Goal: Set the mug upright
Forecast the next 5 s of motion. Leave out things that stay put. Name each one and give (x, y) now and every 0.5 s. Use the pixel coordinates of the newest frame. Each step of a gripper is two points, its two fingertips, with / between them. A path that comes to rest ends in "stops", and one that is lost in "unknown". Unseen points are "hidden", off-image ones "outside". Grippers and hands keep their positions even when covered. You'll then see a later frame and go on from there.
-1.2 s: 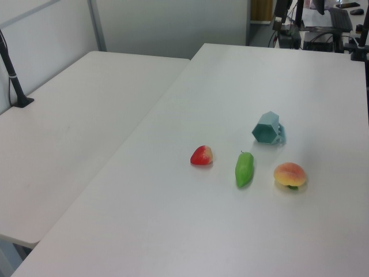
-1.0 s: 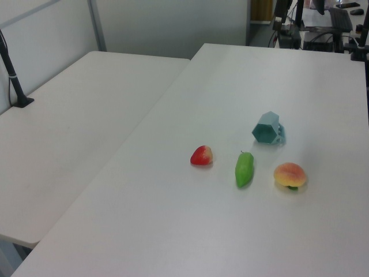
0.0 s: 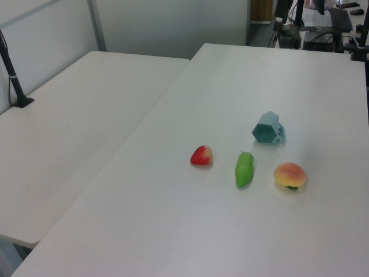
teal hexagonal mug: (268, 129) (268, 129) (268, 129) (268, 129) (268, 129) (268, 129) (268, 128) (269, 124) (266, 113) (256, 92) (248, 71)
gripper: (281, 24)/(276, 31) (281, 31)/(275, 40) (279, 56)/(271, 70) (275, 84)/(266, 103) (271, 108)/(263, 129) (272, 111)/(263, 133) (274, 113)/(267, 133) (272, 113)/(270, 119) (270, 113)/(269, 115) (258, 90)/(257, 91) (249, 73)/(248, 73)

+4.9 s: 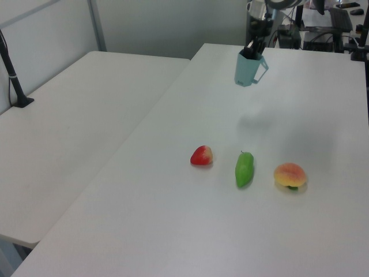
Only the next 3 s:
teal hexagonal mug: (249, 68) (244, 93) (243, 101) stops
gripper: (251, 71)/(250, 71) (244, 93)/(243, 94) (243, 101)/(243, 102) (242, 94)/(240, 101) (248, 44)/(242, 52) (287, 17)/(278, 22) (287, 30)/(279, 36)

